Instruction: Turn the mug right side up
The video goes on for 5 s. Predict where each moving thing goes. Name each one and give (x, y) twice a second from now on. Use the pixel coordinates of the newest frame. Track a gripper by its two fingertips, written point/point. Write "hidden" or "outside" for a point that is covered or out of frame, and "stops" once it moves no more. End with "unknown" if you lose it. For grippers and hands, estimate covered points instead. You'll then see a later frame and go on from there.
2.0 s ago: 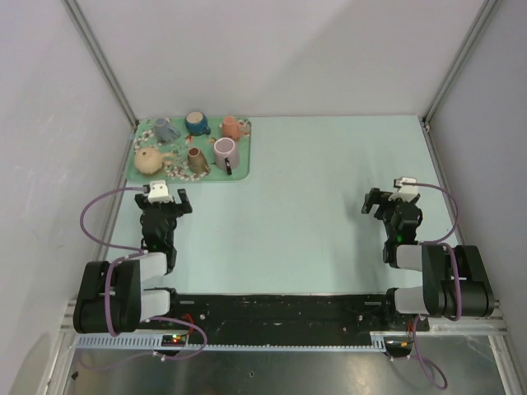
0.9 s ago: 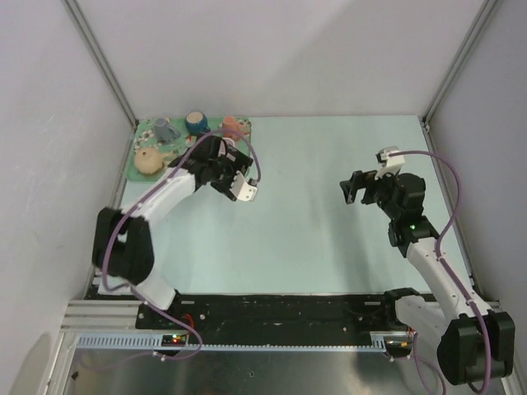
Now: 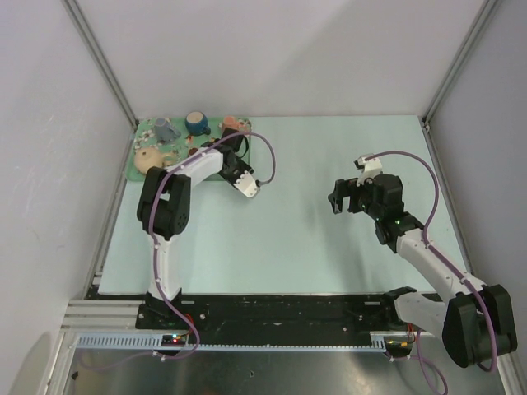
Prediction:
mauve mug with black handle: hidden (245, 132) (256, 131) (270, 139) (285, 148) (348, 188) (381, 211) stops
robot's left gripper: (235, 166)/(229, 173) (244, 162)/(244, 163) (266, 110)/(266, 111) (284, 109)/(285, 110) (290, 113)/(296, 133) (247, 99)/(264, 127) (214, 145)/(209, 167) (216, 153)/(207, 169) (210, 159)/(205, 167) (208, 164)/(208, 164) (238, 101)/(238, 101)
robot's right gripper: (329, 196)/(354, 190) (329, 193)/(354, 187) (311, 170)/(330, 168) (290, 149)/(300, 141) (284, 150)/(284, 149) (338, 189)/(339, 189) (368, 211)/(369, 211) (361, 209)/(372, 210) (355, 209)/(379, 210) (357, 205)/(386, 207) (326, 173)/(352, 175)

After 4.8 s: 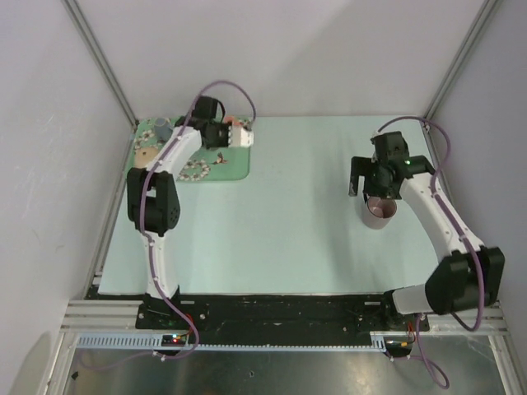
small brown mug: hidden (267, 114) (271, 119) (280, 133) (305, 173) (326, 207) (331, 209) stops
round tan mug: (150, 160) hidden hidden hidden hidden (150, 160) (150, 160) (150, 160) (155, 163) (192, 151) (250, 130)
robot's left gripper: (222, 140)/(222, 140) (262, 89)/(262, 89) (282, 104)/(282, 104) (289, 112)/(289, 112) (259, 84)/(275, 105) (192, 133)/(203, 158) (171, 133)/(178, 155) (163, 148)/(168, 167) (163, 158)/(164, 159) (191, 134)/(192, 136) (254, 107)/(255, 108)
robot's right gripper: (351, 193)/(381, 196) (294, 150)/(311, 149) (283, 129)/(290, 129) (282, 128)/(284, 128) (296, 154)/(296, 154) (321, 208)/(321, 208) (322, 212)/(322, 212) (315, 216)/(333, 211) (314, 212)/(338, 207) (305, 187)/(334, 183) (261, 142)/(275, 140)

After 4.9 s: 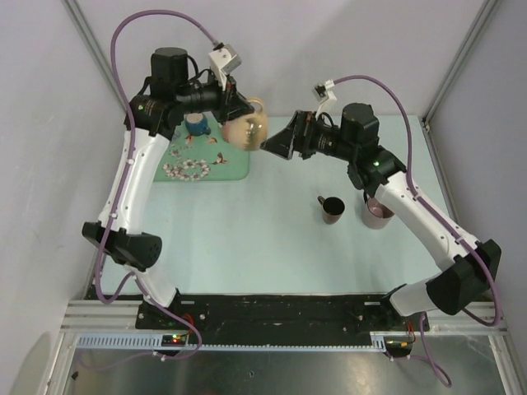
round tan mug: (247, 129) (269, 139) (284, 190) (299, 223) stops
grey-blue mug: hidden hidden hidden hidden hidden hidden hidden hidden (166, 142) (195, 124) (231, 125)
robot's left gripper: (251, 106)/(252, 108) (266, 109)/(269, 113) (214, 91)/(239, 109) (177, 114)/(196, 134) (172, 125)/(176, 149) (174, 122)/(170, 143) (176, 129)/(171, 145) (168, 138)/(168, 139) (173, 137)/(173, 137) (196, 108)/(197, 109) (241, 102)/(241, 102)
robot's right gripper: (262, 144)/(278, 142) (261, 138)/(261, 138) (268, 202)/(268, 202) (287, 231)/(288, 231) (292, 238)/(292, 237) (276, 234)/(294, 223) (270, 227)/(291, 215) (274, 230)/(296, 218) (274, 222)/(298, 210) (269, 194)/(294, 186) (254, 145)/(271, 142)

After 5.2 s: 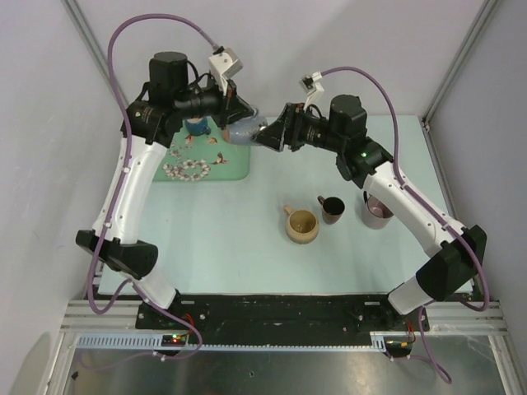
grey-blue mug: (245, 130) (254, 143) hidden (263, 220) stops
dark blue mug: (197, 124) (197, 124) (197, 124) (197, 124) (197, 124) hidden hidden hidden hidden (187, 128) (221, 120)
robot's left gripper: (253, 110)/(253, 111) (245, 102)/(262, 125) (185, 84)/(211, 99) (182, 105)/(199, 126) (196, 122)/(195, 145) (207, 124)/(201, 142) (208, 129)/(204, 140) (204, 132)/(204, 132) (196, 128)/(196, 128) (196, 112)/(196, 112) (224, 96)/(224, 96)
robot's right gripper: (252, 138)/(264, 135) (256, 143)/(256, 143) (242, 202)/(242, 202) (257, 228)/(257, 228) (257, 240)/(267, 223) (246, 230)/(262, 206) (252, 225)/(270, 203) (256, 225)/(274, 203) (258, 202)/(281, 186) (249, 166)/(272, 163) (234, 119)/(249, 123)

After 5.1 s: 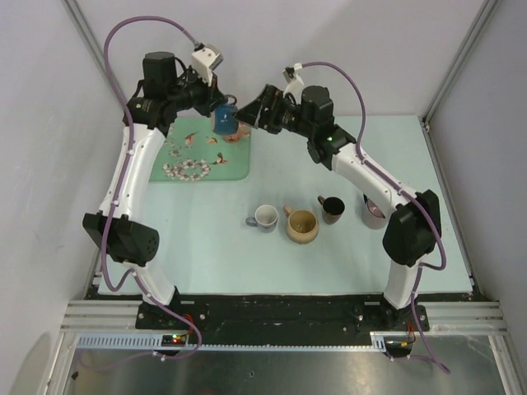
dark blue mug: (226, 118) (235, 120) (275, 149) (320, 192) (349, 245) (348, 251) (343, 247) stops
robot's left gripper: (226, 98)/(226, 98) (237, 98)/(237, 98) (224, 87)/(245, 103) (209, 95)/(230, 115) (221, 110)/(226, 134) (243, 129)/(238, 146) (241, 131)/(236, 141) (233, 144)/(230, 152) (242, 104)/(241, 124) (247, 107)/(249, 126) (240, 118)/(239, 137)
robot's right gripper: (233, 116)/(247, 120) (231, 114)/(240, 118) (245, 134)/(245, 134) (310, 203)/(312, 203) (337, 251)/(339, 251) (333, 252)/(334, 252) (329, 248)/(331, 248) (320, 249)/(331, 248) (322, 236)/(343, 238) stops

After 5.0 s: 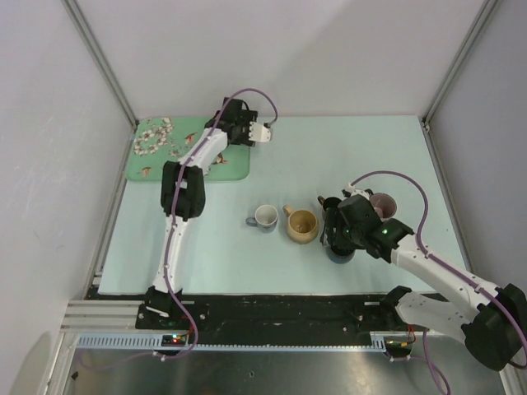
salmon pink mug: hidden hidden hidden (225, 129) (224, 142) (225, 148) (230, 148) (242, 147) (277, 146) (328, 168) (385, 247)
robot's left gripper: (239, 116)/(238, 135) (236, 114)/(235, 132) (237, 120)/(235, 133) (231, 123)/(231, 123) (228, 122)/(228, 122) (217, 132)/(217, 132) (226, 127)/(226, 127) (237, 133)/(237, 133) (232, 118)/(250, 126) (191, 98)/(219, 109) (186, 143)/(212, 152)
robot's right gripper: (322, 239)/(343, 241) (323, 239)/(345, 241) (325, 240)/(347, 242) (327, 236)/(349, 238) (328, 230)/(351, 232) (280, 184)/(301, 187) (235, 142)/(249, 149) (234, 135)/(243, 139) (246, 146)/(250, 147) (323, 160)/(330, 160) (374, 248)/(380, 250)

